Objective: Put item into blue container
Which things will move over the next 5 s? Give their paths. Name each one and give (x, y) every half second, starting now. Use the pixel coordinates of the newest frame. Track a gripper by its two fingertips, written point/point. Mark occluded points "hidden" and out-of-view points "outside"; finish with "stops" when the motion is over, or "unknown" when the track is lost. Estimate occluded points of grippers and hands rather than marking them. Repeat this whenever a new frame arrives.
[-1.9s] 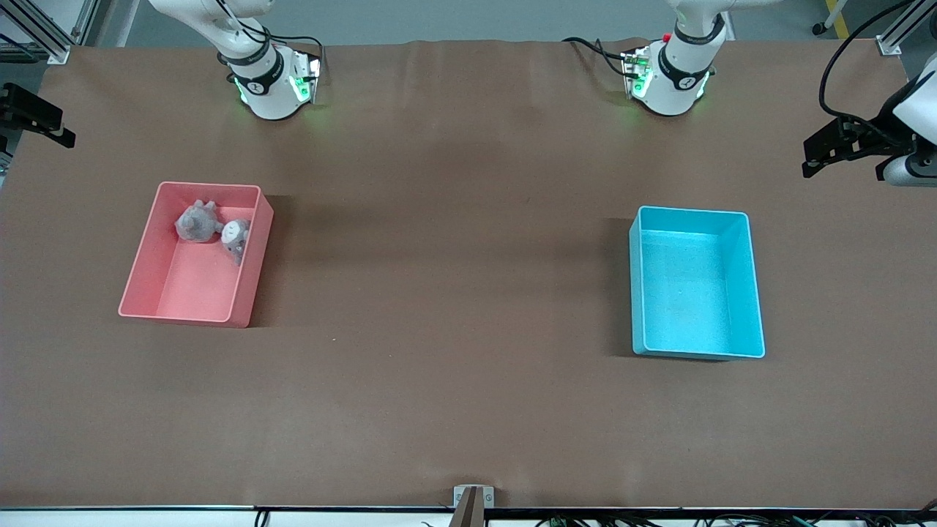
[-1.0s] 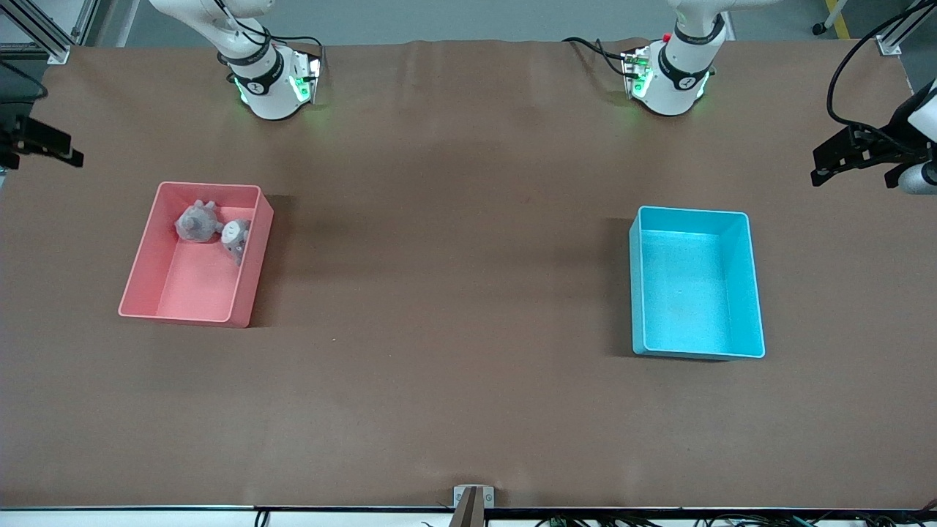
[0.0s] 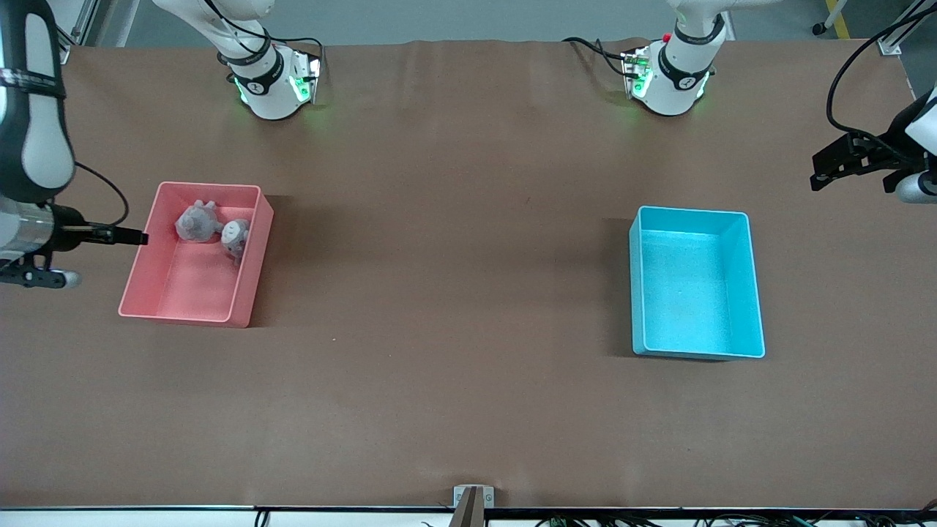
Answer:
gray plush toy: (199, 221) (199, 221) (199, 221) (199, 221) (199, 221) (197, 222) (184, 227) (218, 232) (299, 239) (406, 252) (453, 259)
robot's left gripper: (815, 186)/(883, 187) (815, 186)/(882, 187) (816, 186)/(884, 187) (814, 186)/(881, 187) (817, 186)/(884, 185) (829, 185)/(895, 183) (827, 182)/(894, 181) (831, 181)/(898, 179) (838, 180)/(905, 178) (843, 175)/(912, 172) (853, 169)/(922, 165)
robot's right gripper: (103, 234)/(145, 239) (153, 226)/(189, 234) (159, 217)/(193, 228) (177, 210)/(207, 225) (190, 212)/(212, 224) (194, 217)/(201, 221) (173, 223)/(180, 227) (212, 227)/(219, 232) (293, 235)/(300, 241) (407, 246)/(411, 252) (455, 256)/(458, 263)

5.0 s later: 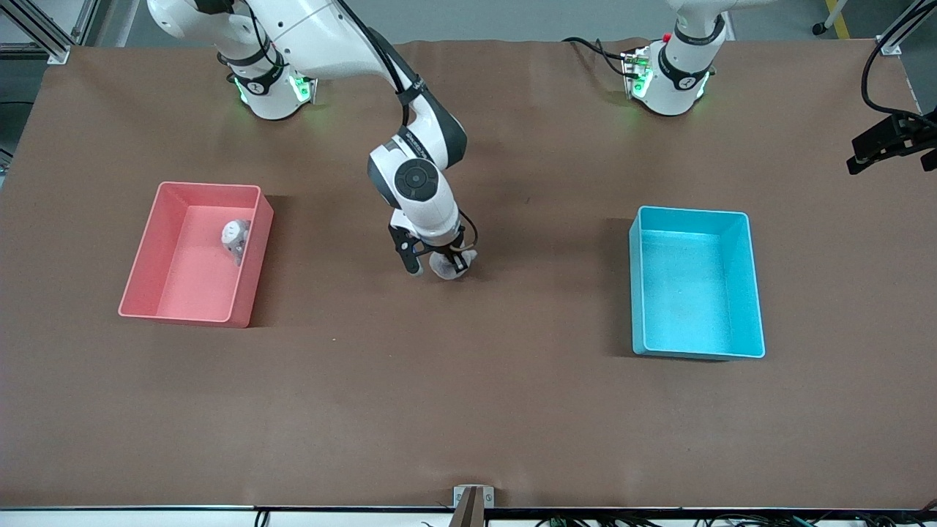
gray plush toy: (452, 259) (471, 259) (475, 261) (479, 263) (480, 263) (480, 263) (480, 263) hidden hidden (515, 297) (587, 292)
robot's left gripper: (852, 169)/(922, 165) (856, 169)/(926, 164) (849, 174)/(918, 170) (776, 207)/(840, 210) (618, 234)/(671, 232) (500, 275)/(537, 254) (458, 276)/(487, 251) (466, 268)/(494, 245) (473, 264)/(484, 255) (490, 290)/(499, 283) (600, 293)/(611, 286)
robot's right gripper: (455, 256)/(458, 263) (473, 248)/(479, 262) (457, 240)/(475, 274) (325, 252)/(362, 276) (214, 256)/(259, 268) (132, 251)/(180, 256) (98, 228)/(150, 234) (54, 224)/(106, 234) (48, 223)/(100, 233) (49, 220)/(102, 230) (46, 213)/(99, 223)

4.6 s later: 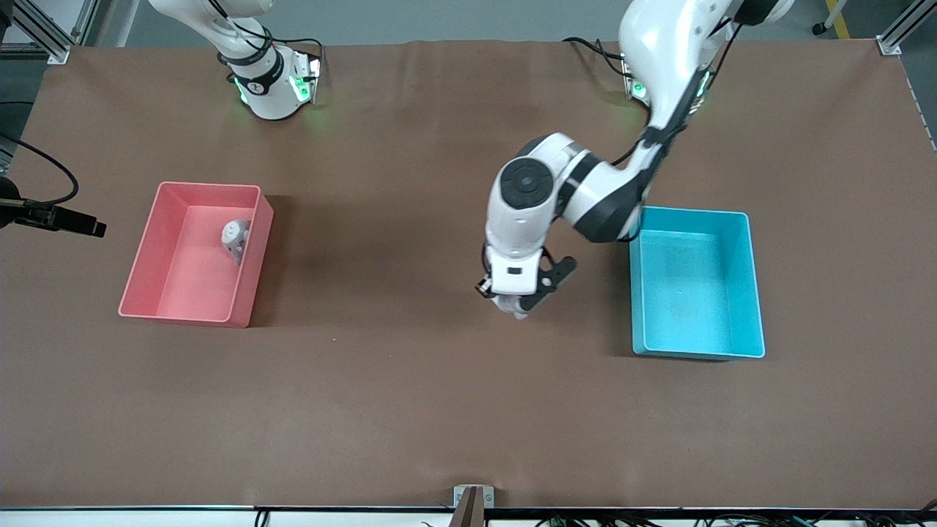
gray plush toy: (515, 297) (598, 291) (681, 285) (714, 279) (717, 274) (717, 287) (710, 299) stops
robot's left gripper: (499, 292)/(508, 285) (616, 291)/(627, 284) (689, 281)/(702, 277) (706, 272)/(718, 268) (708, 271)/(717, 268) (700, 290)/(737, 277) (665, 302)/(711, 291) (616, 294)/(662, 285) (623, 296)/(671, 285) stops
robot's right gripper: (49, 220)/(102, 230) (45, 210)/(98, 220) (31, 170)/(85, 179) (33, 153)/(92, 161) (26, 145)/(85, 153) (13, 143)/(75, 149) (17, 151)/(79, 153) (106, 253)/(152, 257) (187, 242)/(223, 250) (206, 230)/(239, 238) (216, 226)/(247, 236)

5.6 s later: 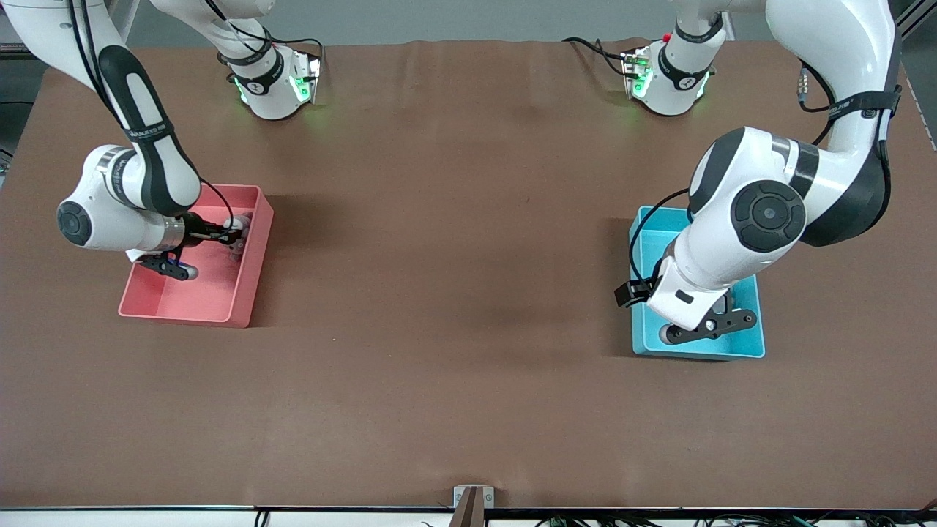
gray and white plush toy: (236, 236) (217, 239) (233, 238) (316, 249) (397, 263) (445, 261) (454, 259) stops
robot's left gripper: (628, 302)/(677, 291) (644, 300)/(693, 287) (656, 291)/(706, 277) (650, 288)/(701, 276) (651, 285)/(700, 271) (630, 281)/(677, 268) (619, 282)/(662, 266) (560, 287)/(593, 258) (488, 287)/(508, 251) (457, 262)/(472, 227) (453, 269)/(466, 236)
robot's right gripper: (226, 229)/(237, 233) (202, 233)/(207, 235) (223, 232)/(228, 235) (307, 238)/(312, 242) (397, 256)/(401, 260) (449, 250)/(452, 254) (441, 245)/(458, 266) (362, 259)/(396, 282) (223, 263)/(266, 275) (118, 244)/(169, 251) (43, 234)/(99, 240)

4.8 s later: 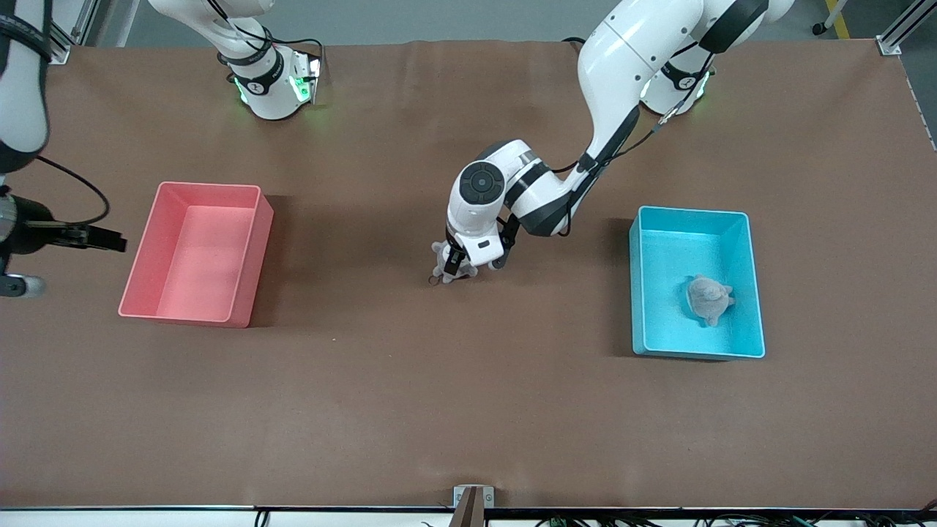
gray and white plush toy: (455, 259) (455, 259) (496, 279) (583, 292) (682, 280) (682, 267) (682, 258) stops
robot's left gripper: (453, 266)/(467, 232) (451, 266)/(460, 244) (479, 281)/(485, 271) (590, 302)/(600, 291) (688, 286)/(699, 277) (683, 266)/(706, 250) (679, 279)/(715, 254) (712, 296)/(751, 266) (770, 269)/(825, 249) (807, 219)/(871, 206) (819, 179)/(883, 169)
robot's right gripper: (69, 240)/(122, 245) (21, 224)/(80, 231) (42, 216)/(95, 222) (37, 215)/(92, 219) (35, 192)/(92, 195) (22, 168)/(80, 171) (1, 133)/(63, 135) outside/(62, 113) outside/(63, 116) outside/(64, 130) outside/(58, 142)

